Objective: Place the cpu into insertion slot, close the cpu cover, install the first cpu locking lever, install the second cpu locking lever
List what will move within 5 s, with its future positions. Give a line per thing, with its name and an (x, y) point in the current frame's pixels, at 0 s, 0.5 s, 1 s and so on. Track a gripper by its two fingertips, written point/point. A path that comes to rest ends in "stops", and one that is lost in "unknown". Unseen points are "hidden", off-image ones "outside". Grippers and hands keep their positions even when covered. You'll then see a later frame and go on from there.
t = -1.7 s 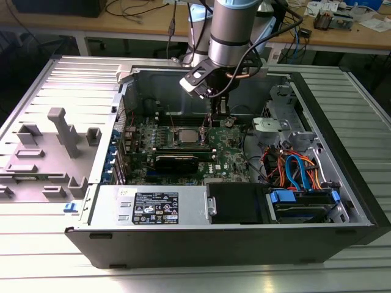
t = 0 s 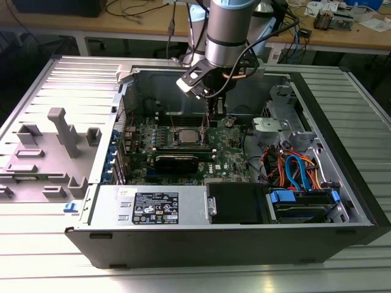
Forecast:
metal CPU socket cover: (203, 130) (202, 130) (202, 130) (202, 130) (198, 132) (191, 135) stops
metal CPU locking lever: (206, 131) (206, 130) (205, 130) (205, 130) (204, 130) (204, 130) (203, 130) (201, 131) (200, 131) (198, 131) (196, 132)
gripper: (212, 125)/(212, 125) (211, 125)/(211, 125) (210, 126)/(210, 125) (209, 126)/(209, 126) (209, 126)/(209, 126) (208, 126)/(208, 126) (208, 126)/(208, 126) (207, 126)/(207, 126) (201, 127)/(201, 127) (198, 129)/(198, 129) (192, 129)/(192, 129)

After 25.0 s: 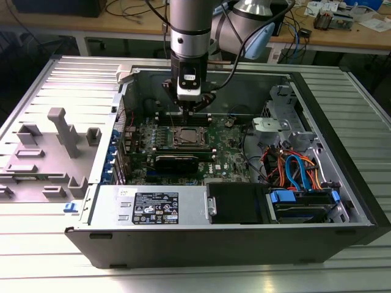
gripper: (187, 120)/(187, 120) (187, 120)/(187, 120) (187, 119)/(187, 119) (188, 119)/(187, 119) (188, 119)/(188, 119) (184, 118)/(184, 118) (181, 118)/(181, 118) stops

